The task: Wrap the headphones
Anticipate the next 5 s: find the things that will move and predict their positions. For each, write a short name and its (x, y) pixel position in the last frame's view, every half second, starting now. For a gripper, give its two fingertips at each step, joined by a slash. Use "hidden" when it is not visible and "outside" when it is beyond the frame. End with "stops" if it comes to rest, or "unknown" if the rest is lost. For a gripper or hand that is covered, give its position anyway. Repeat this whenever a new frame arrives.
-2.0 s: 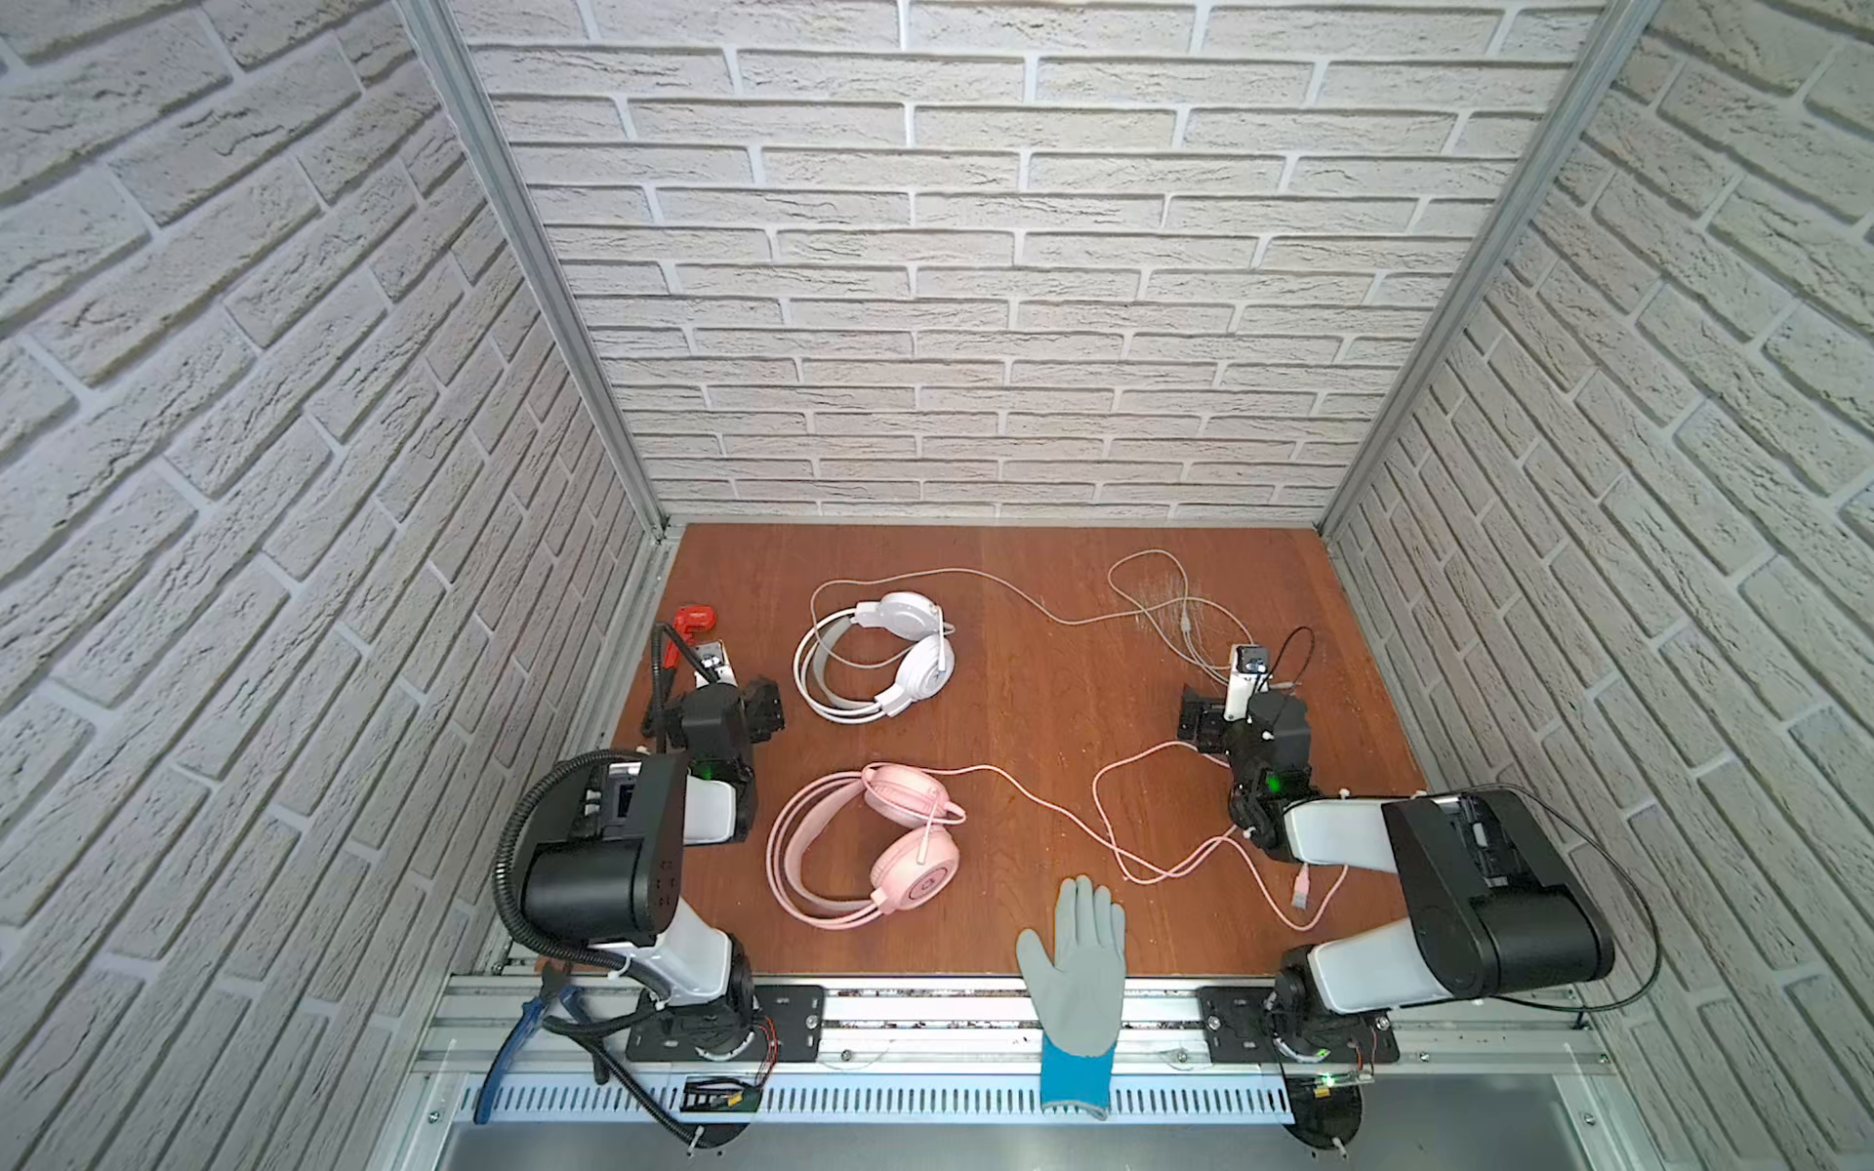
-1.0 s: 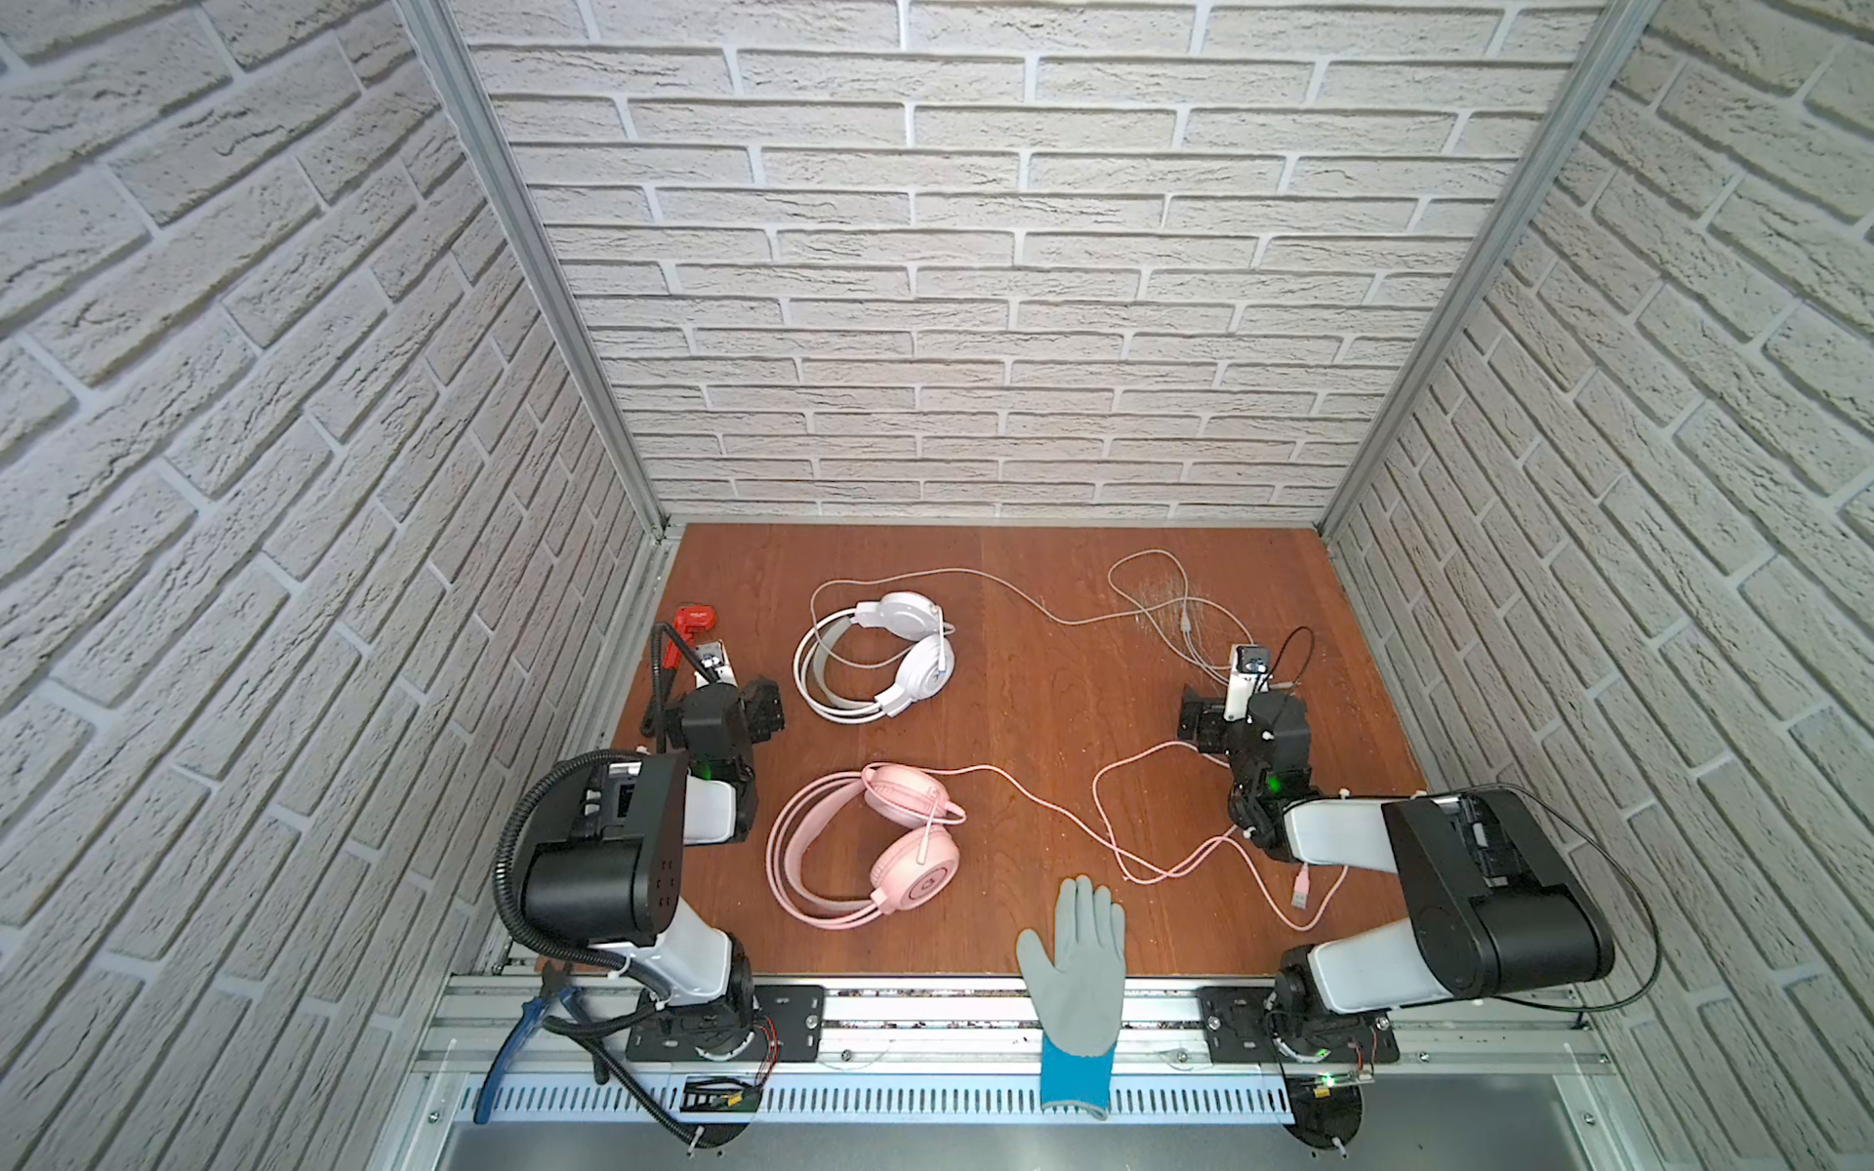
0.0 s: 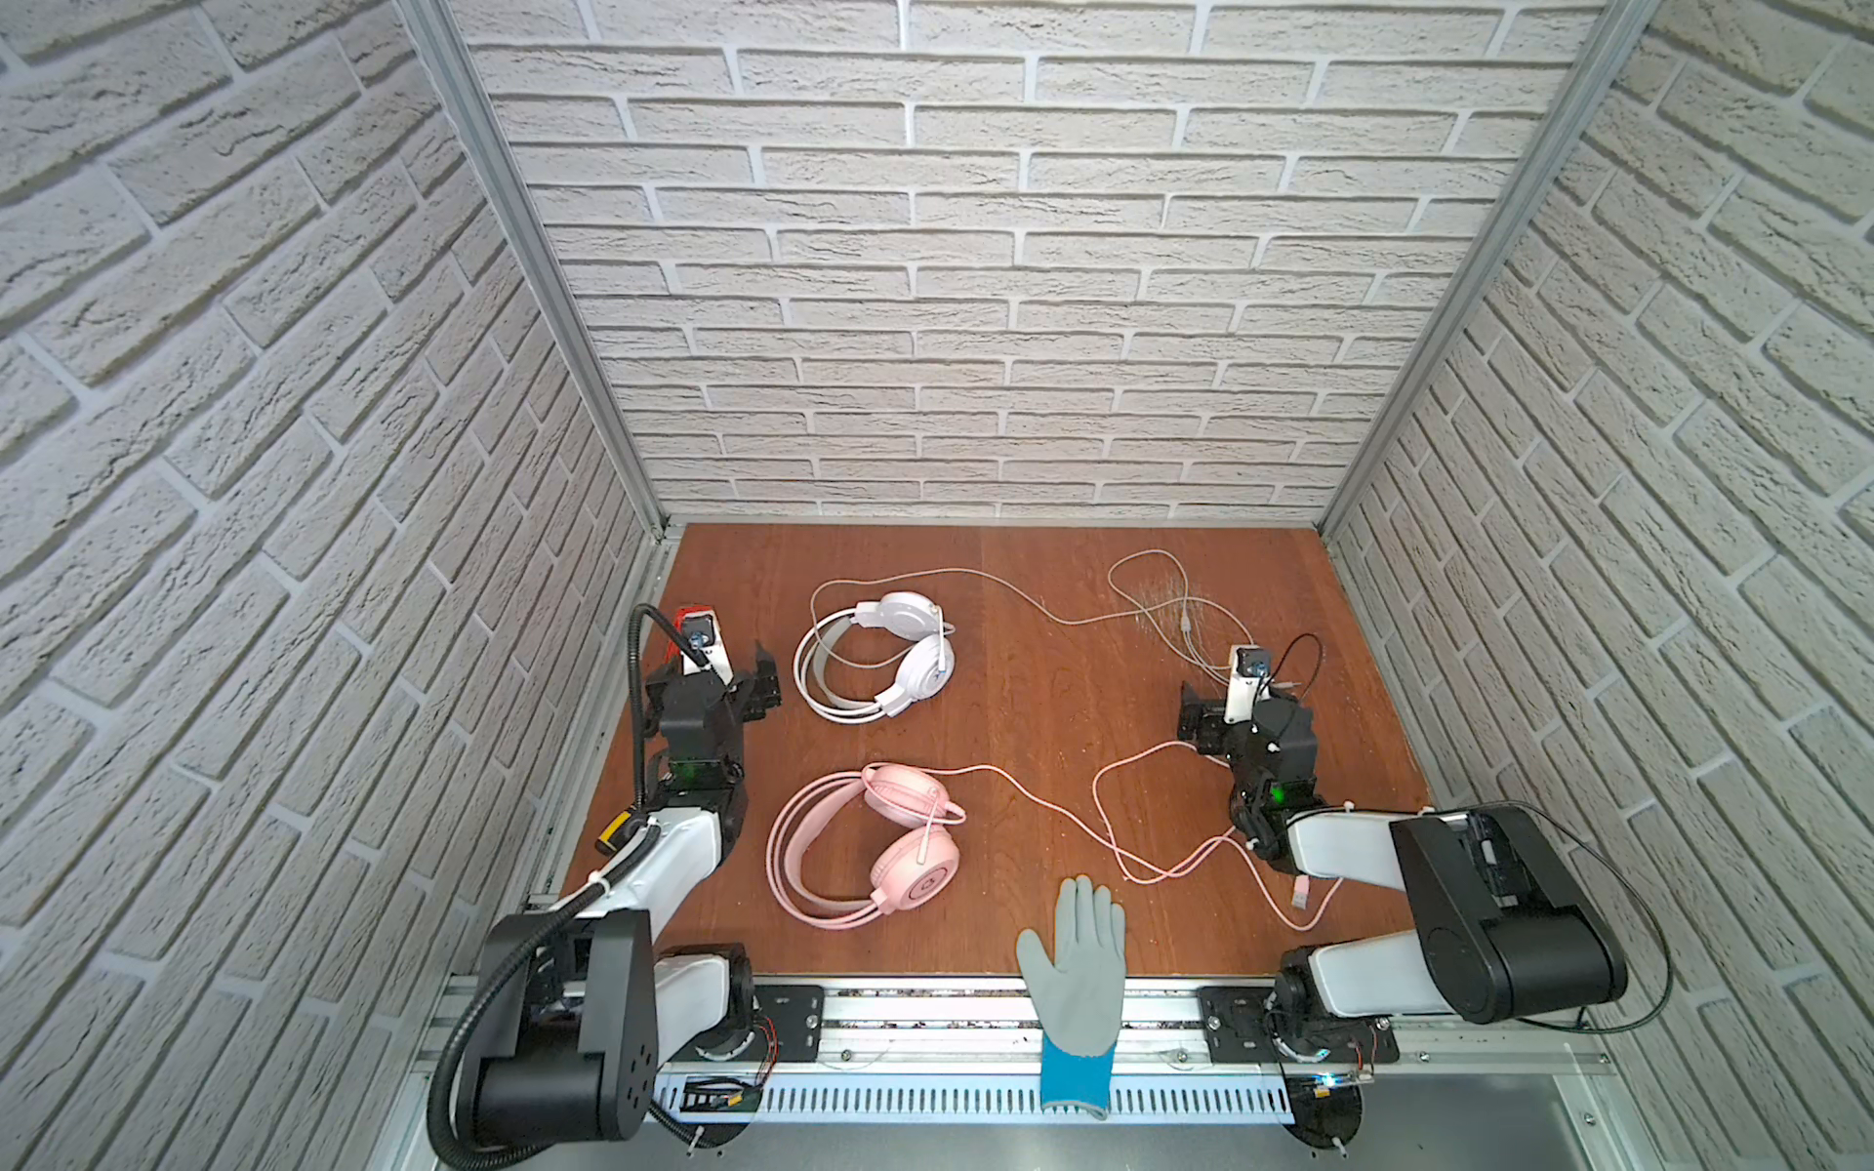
pink headphones: (870, 843) (870, 843) (870, 843) (870, 843) (870, 843) (870, 843) (886, 831) (893, 819) (893, 817) (897, 814) (906, 807)
left gripper: (653, 662)/(764, 650) (656, 655)/(764, 645) (693, 677)/(795, 673) (741, 765)/(831, 747) (750, 842)/(831, 812) (757, 875)/(822, 850) (784, 851)/(813, 841) (795, 822)/(816, 816) (794, 843)/(815, 837) (804, 836)/(822, 830) (812, 822)/(828, 815)
right gripper: (1186, 688)/(1288, 691) (1194, 657)/(1296, 663) (1185, 642)/(1285, 645) (1169, 659)/(1261, 651) (1163, 665)/(1250, 653) (1158, 667)/(1243, 653) (1157, 665)/(1242, 650) (1159, 662)/(1242, 650) (1150, 657)/(1230, 645) (1137, 665)/(1209, 650) (1119, 680)/(1184, 662)

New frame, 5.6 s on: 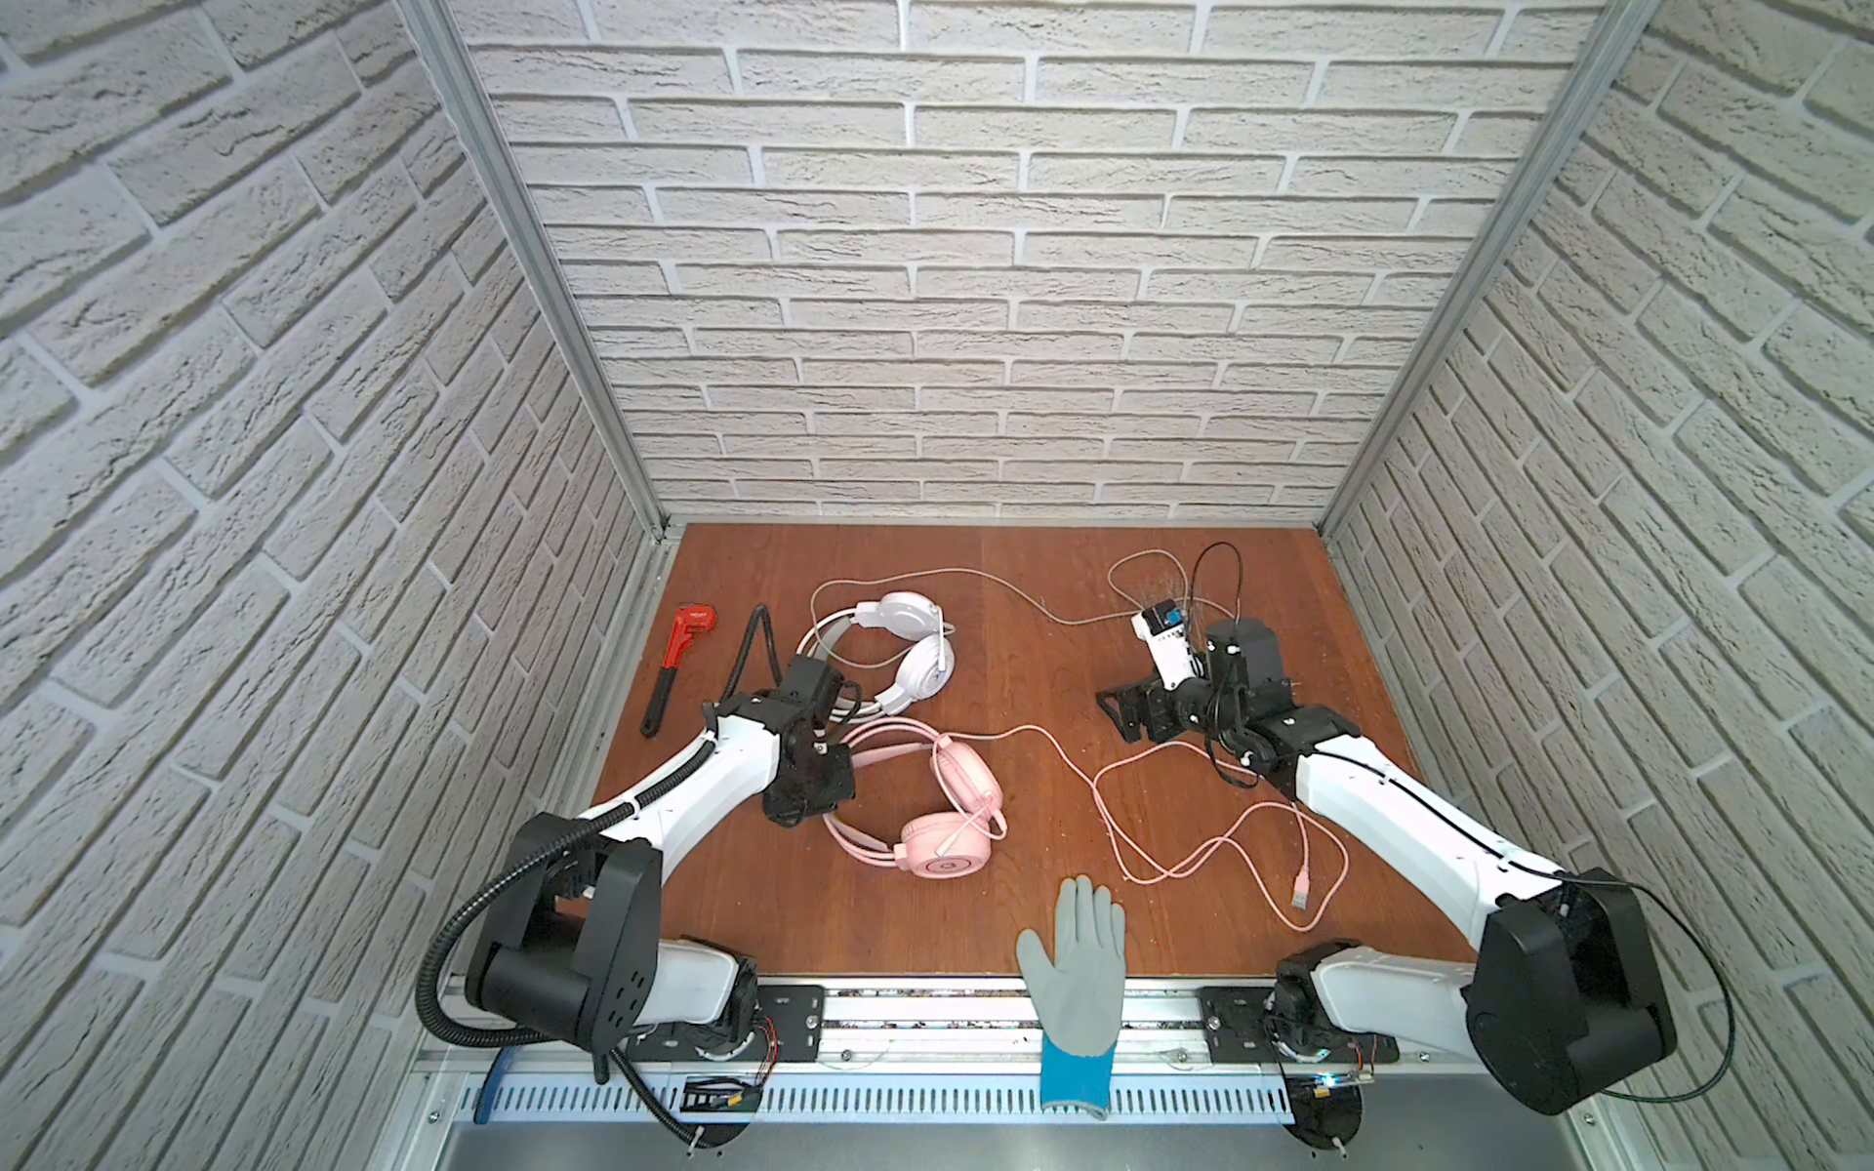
pink headphones: (917, 799) (938, 760) (943, 732) (938, 706) (928, 676) (918, 657) (908, 647) (899, 638) (894, 620) (896, 603) (898, 589)
pink headphone cable: (1189, 817) (1195, 816) (1195, 813) (1193, 809) (1188, 806) (1177, 802) (1167, 799) (1160, 797) (1150, 796) (1139, 795) (1128, 793)
left gripper: (823, 805)/(834, 796) (846, 761)/(854, 749) (848, 732)/(857, 720) (843, 715)/(852, 703) (836, 701)/(845, 689) (825, 687)/(834, 676) (814, 678)/(823, 666) (808, 667)/(816, 656) (805, 653)/(814, 641) (810, 638)/(819, 626) (816, 625)/(825, 613)
right gripper: (1098, 697)/(1154, 676) (1076, 706)/(1123, 687) (1049, 721)/(1088, 703) (1034, 735)/(1055, 722) (1036, 746)/(1046, 738) (1043, 760)/(1050, 754) (1053, 768)/(1059, 763) (1059, 760)/(1065, 754) (1049, 768)/(1055, 762) (1034, 787)/(1039, 781) (1021, 805)/(1027, 799)

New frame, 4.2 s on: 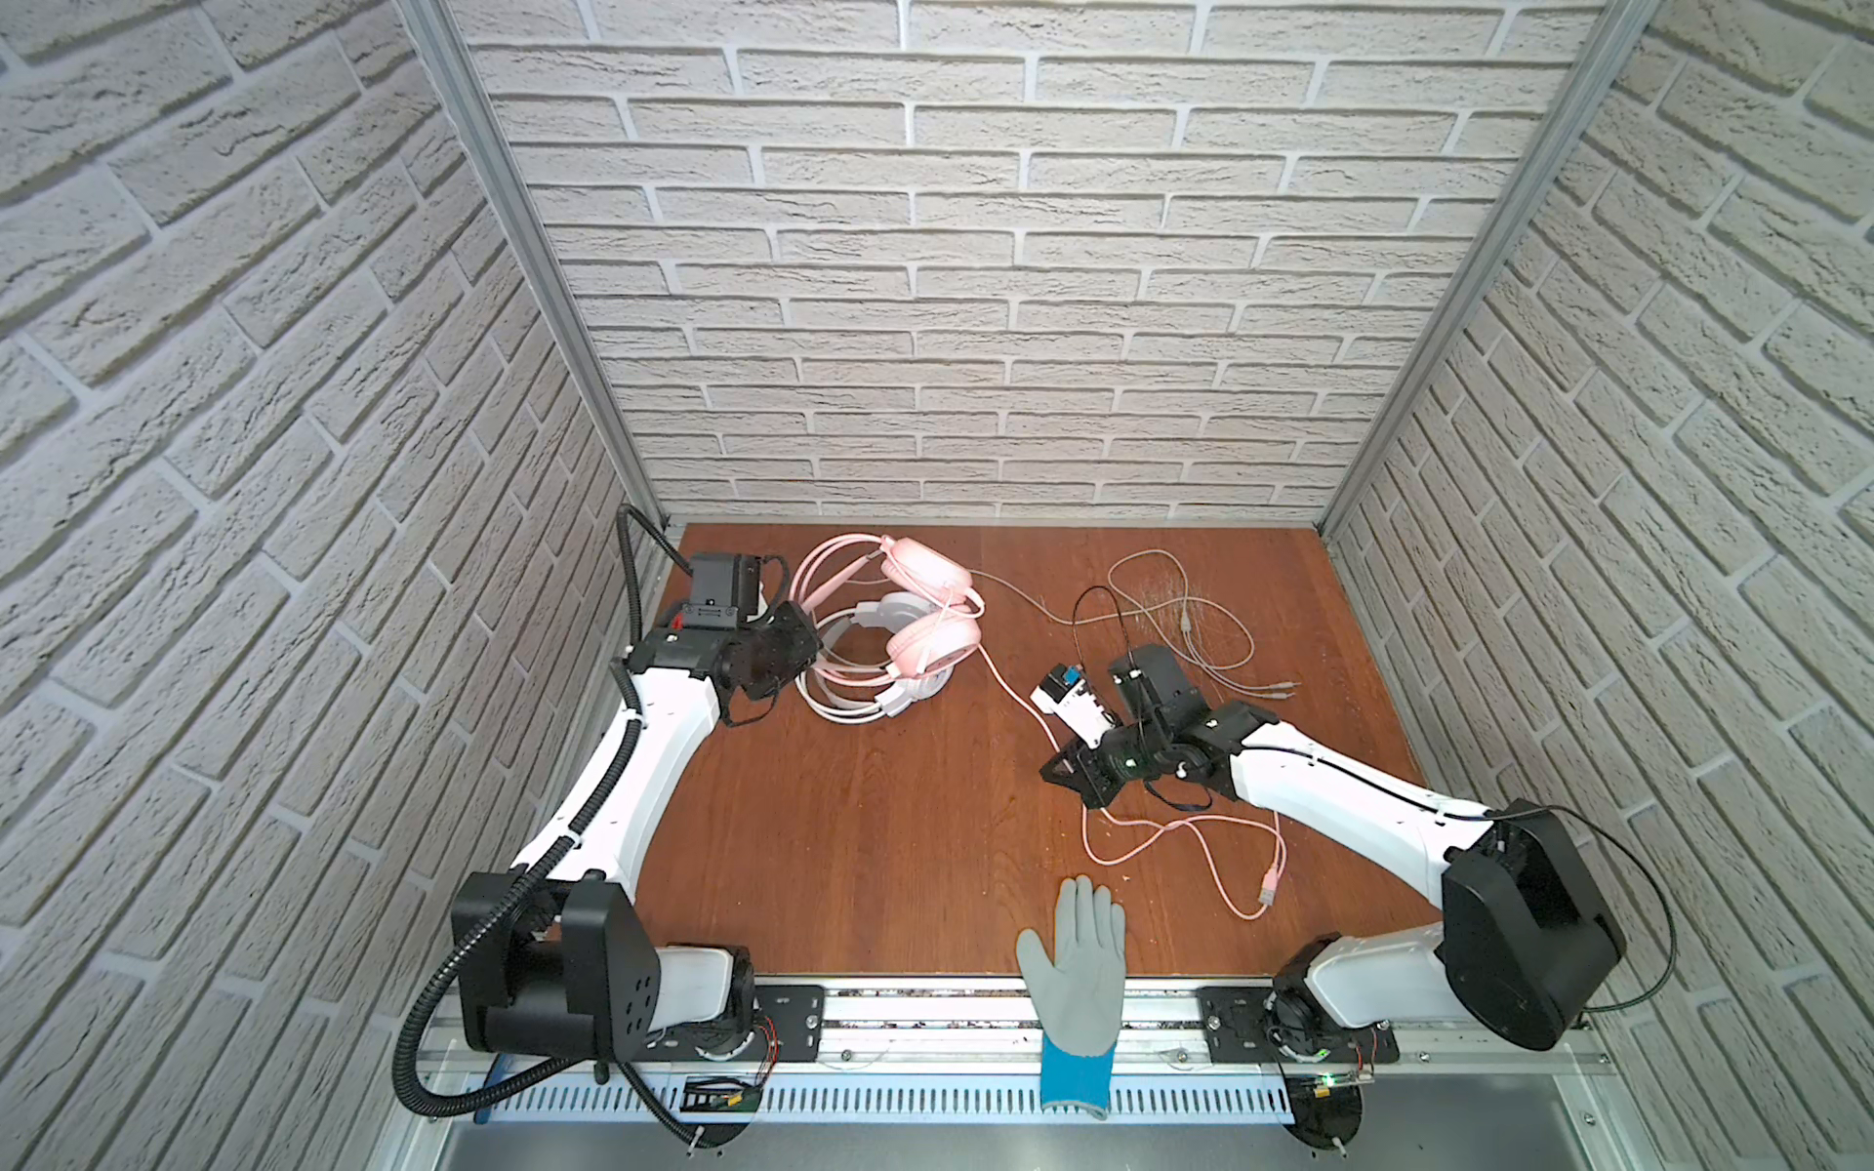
pink headphones: (893, 612) (897, 597) (897, 584) (891, 578) (887, 577) (896, 577) (924, 578) (948, 578) (953, 574) (953, 582) (956, 605)
pink headphone cable: (1145, 796) (1134, 794) (1125, 792) (1118, 790) (1116, 793) (1119, 785) (1115, 781) (1112, 779) stops
left gripper: (805, 647)/(814, 635) (814, 632)/(822, 621) (813, 621)/(822, 610) (804, 616)/(813, 604) (799, 615)/(808, 603) (820, 612)/(829, 600) (848, 610)/(856, 599) (871, 607)/(880, 596) (876, 603)/(884, 591) (879, 609)/(888, 597) (884, 625)/(893, 613)
right gripper: (1043, 776)/(1048, 770) (1028, 795)/(1034, 789) (1020, 811)/(1026, 805) (1024, 822)/(1030, 816) (1034, 811)/(1040, 805) (1031, 782)/(1037, 776) (1019, 774)/(1025, 768) (1005, 766)/(1011, 760) (985, 769)/(991, 763) (965, 768)/(971, 762) (949, 738)/(955, 732)

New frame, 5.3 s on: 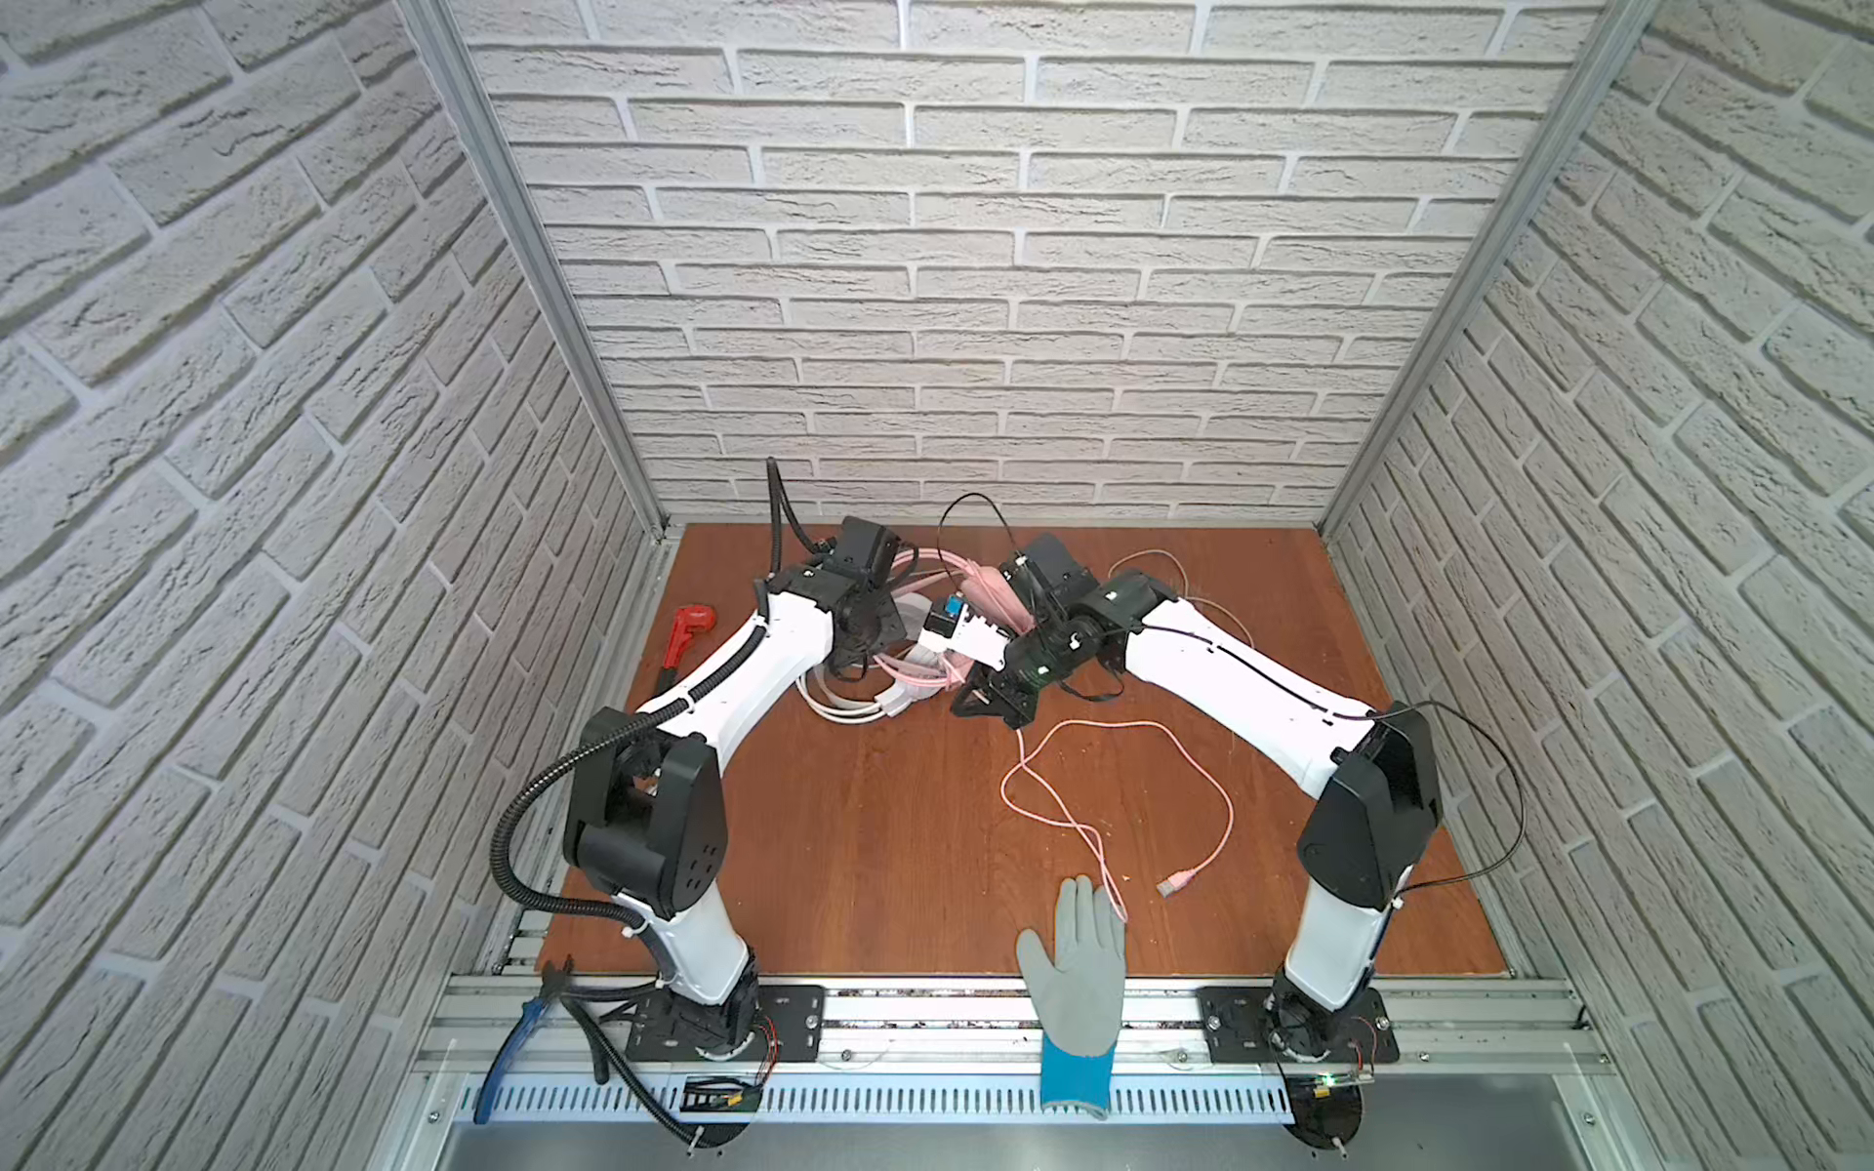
pink headphones: (957, 621) (960, 644) (969, 659) (971, 670) (975, 679) (976, 684) (978, 676) (972, 653) (969, 632) (968, 618) (962, 607)
pink headphone cable: (1095, 773) (1095, 767) (1092, 758) (1092, 756) (1092, 752) (1095, 751) (1095, 747) (1092, 735) (1088, 728) stops
right gripper: (955, 711)/(960, 706) (972, 676)/(978, 670) (1007, 647)/(1013, 641) (1015, 631)/(1021, 625) (1019, 612)/(1025, 606) (1027, 630)/(1033, 624) (1040, 662)/(1045, 656) (1043, 703)/(1048, 697) (1032, 729)/(1037, 723) (1024, 746)/(1030, 740) (1023, 756)/(1029, 751)

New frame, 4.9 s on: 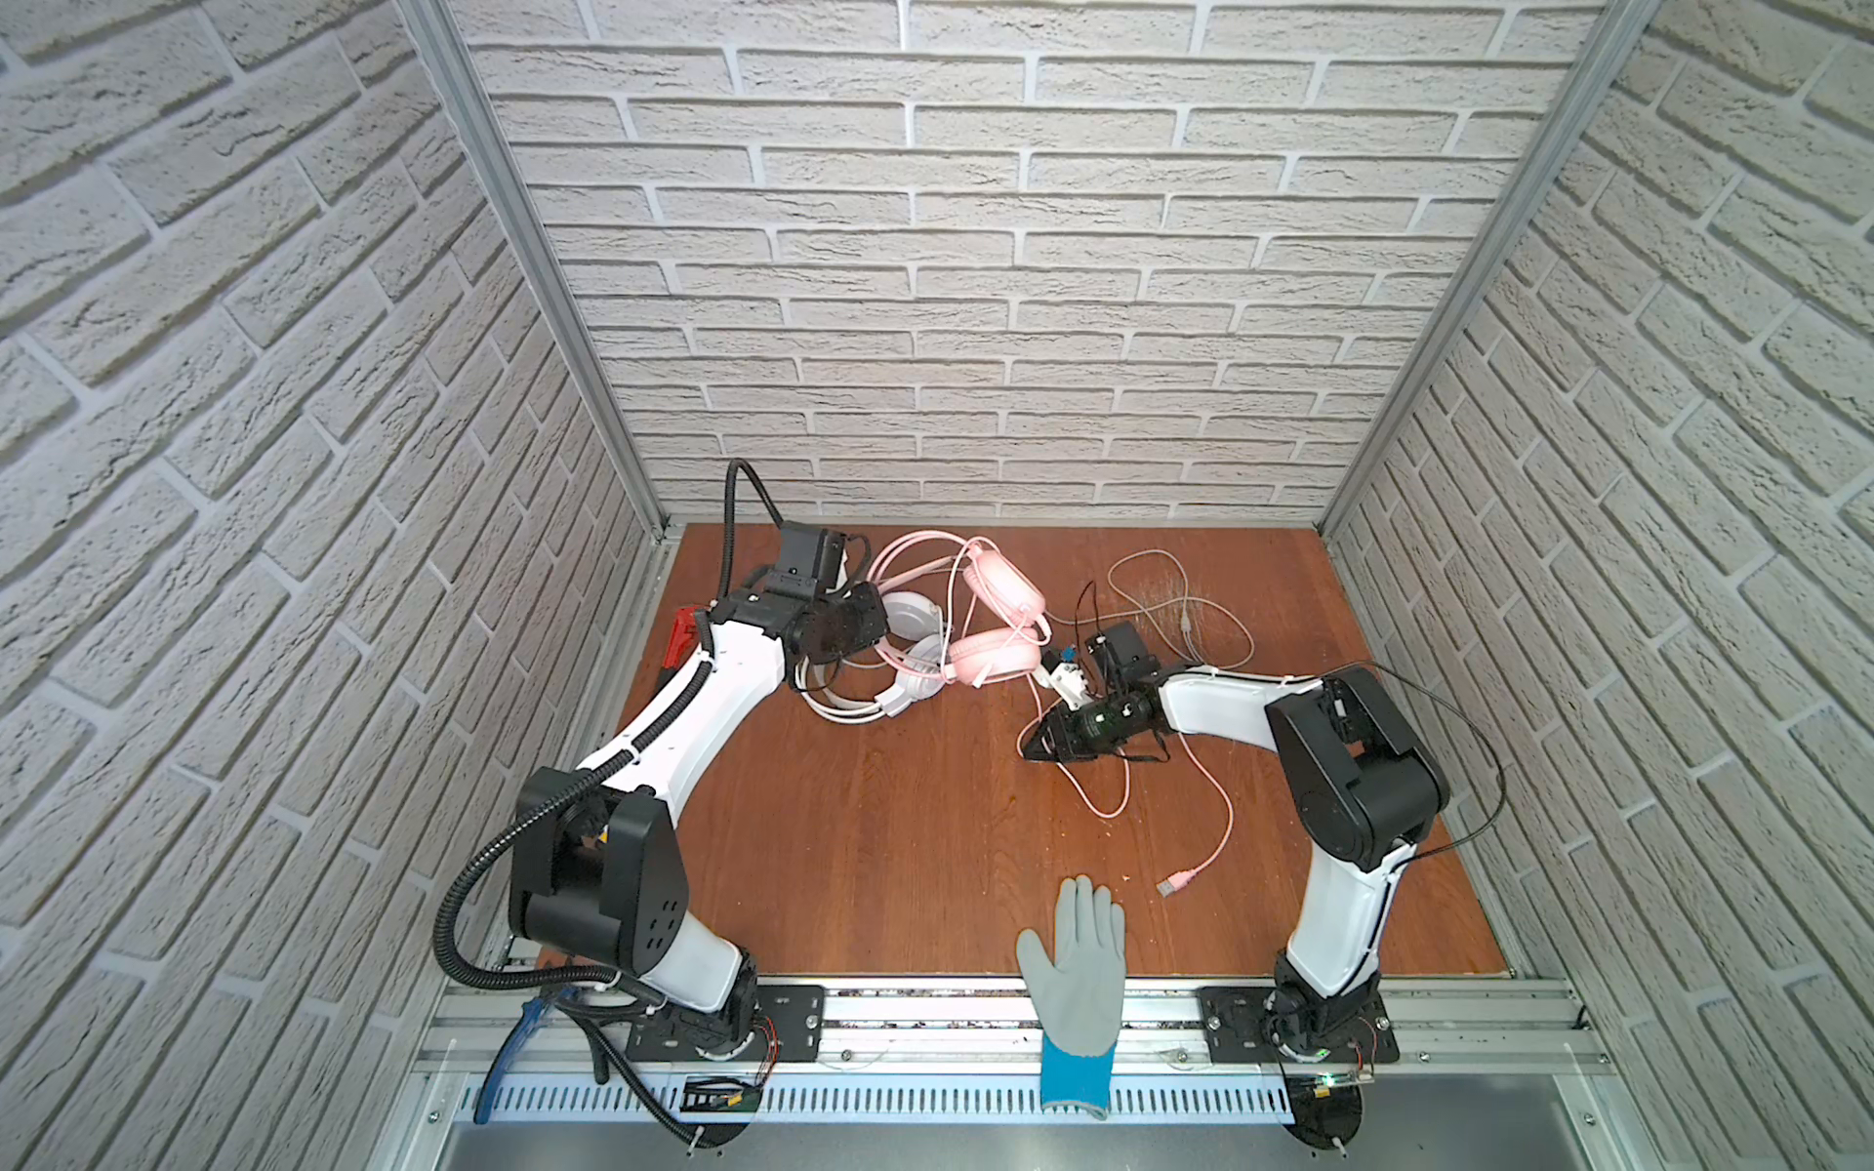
pink headphones: (963, 609) (955, 597) (943, 594) (932, 590) (924, 584) stops
pink headphone cable: (1083, 720) (1081, 717) (1077, 717) (1073, 716) (1063, 709) (1056, 706) stops
right gripper: (1022, 755)/(1028, 749) (1028, 761)/(1034, 755) (1026, 763)/(1032, 757) (1024, 767)/(1030, 761) (1021, 784)/(1027, 778) (1020, 797)/(1026, 791) (1024, 807)/(1030, 801) (1035, 788)/(1041, 782) (1048, 782)/(1054, 776) (1025, 785)/(1031, 779) (1025, 790)/(1031, 785)

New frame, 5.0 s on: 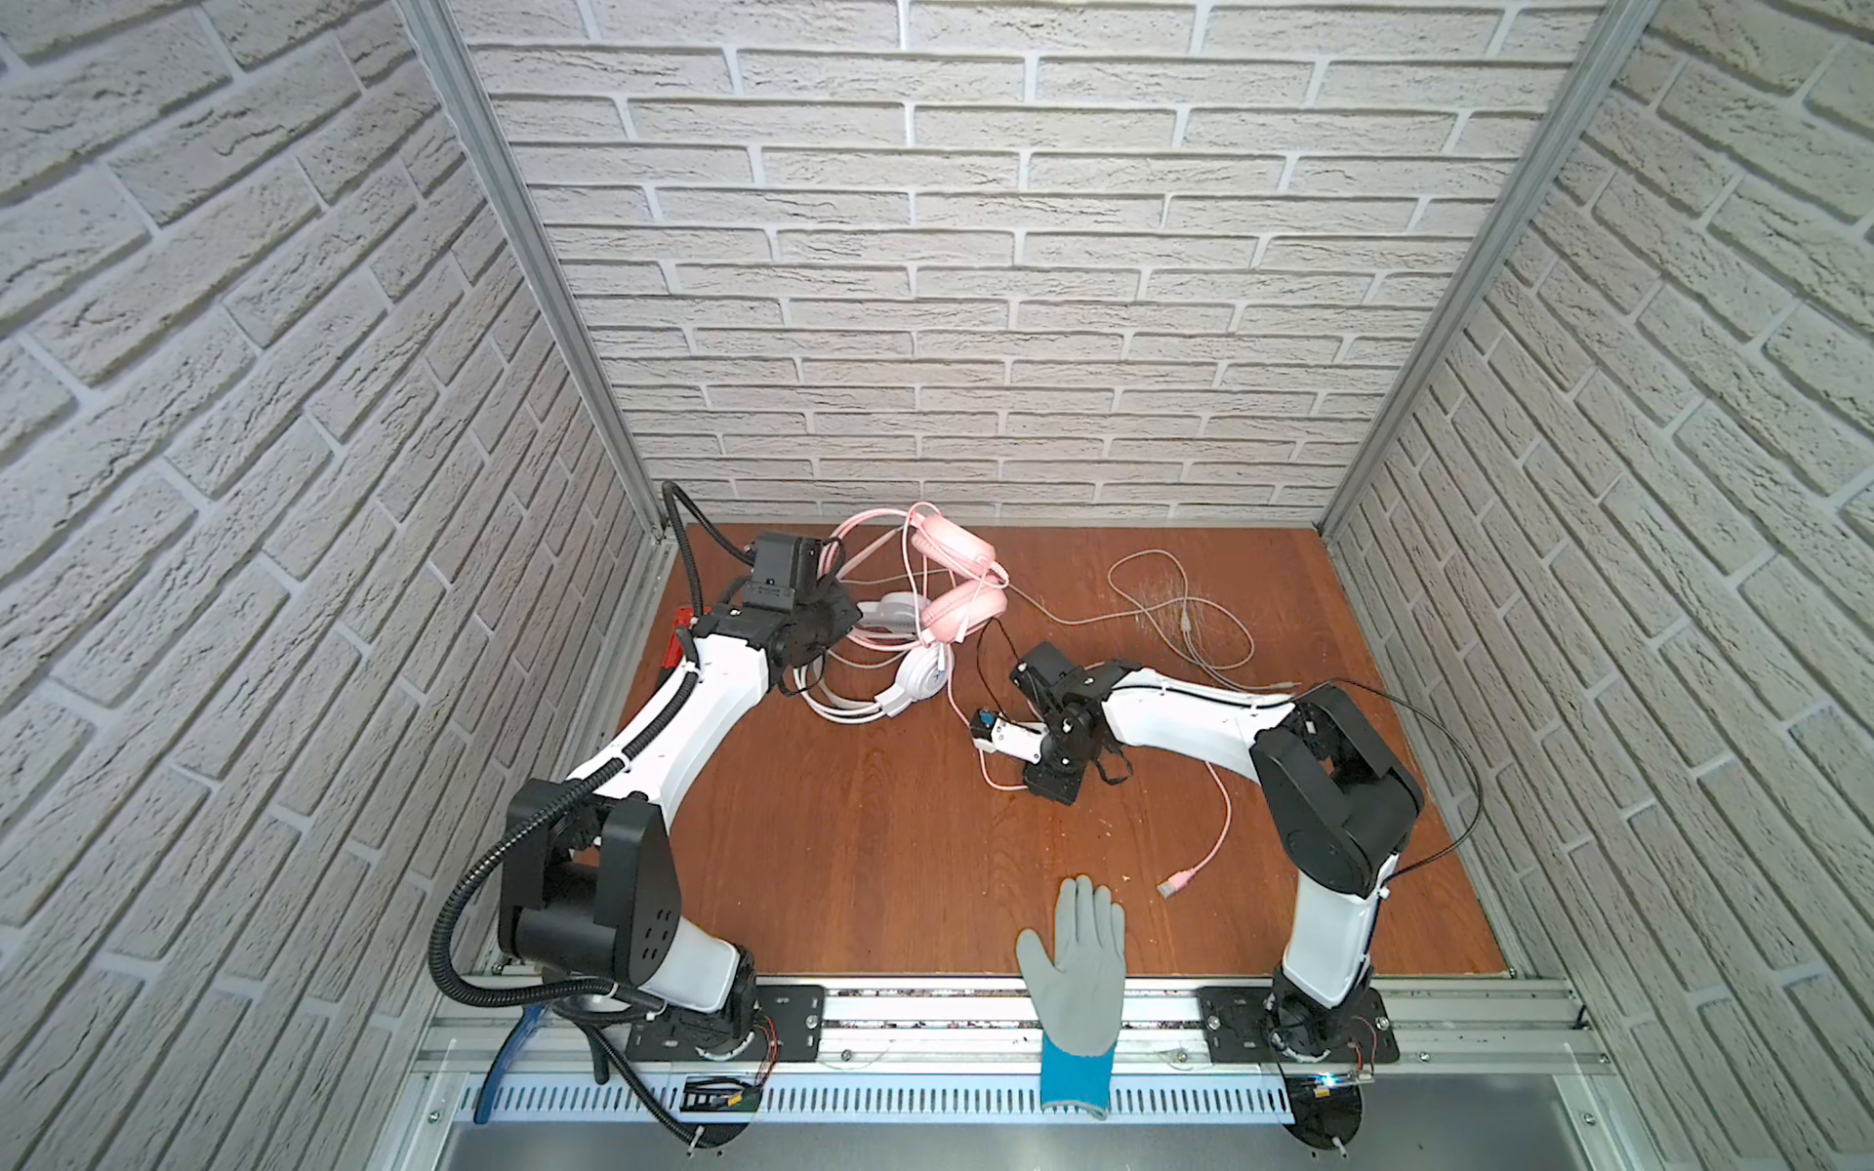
pink headphones: (919, 580) (919, 580) (924, 589) (949, 624) (960, 653) (966, 667) (972, 680) (978, 691) (990, 703) (997, 713) (1003, 719)
pink headphone cable: (1045, 706) (1048, 711) (1046, 709) (1054, 703) (1063, 703) (1066, 708) (1071, 712) (1078, 714) (1087, 714) stops
left gripper: (843, 621)/(852, 609) (843, 621)/(852, 609) (848, 626)/(857, 614) (870, 650)/(879, 638) (881, 667)/(893, 659) (887, 676)/(899, 667) (893, 682)/(904, 673) (899, 685)/(911, 676) (909, 690)/(920, 681) stops
right gripper: (1025, 790)/(1031, 785) (1025, 799)/(1031, 793) (1013, 792)/(1019, 786) (990, 752)/(996, 746) (1004, 703)/(1010, 697) (1025, 697)/(1031, 691) (1030, 669)/(1036, 663) (1037, 638)/(1043, 632) (1049, 626)/(1055, 620) (1044, 645)/(1050, 639) (1049, 657)/(1055, 651)

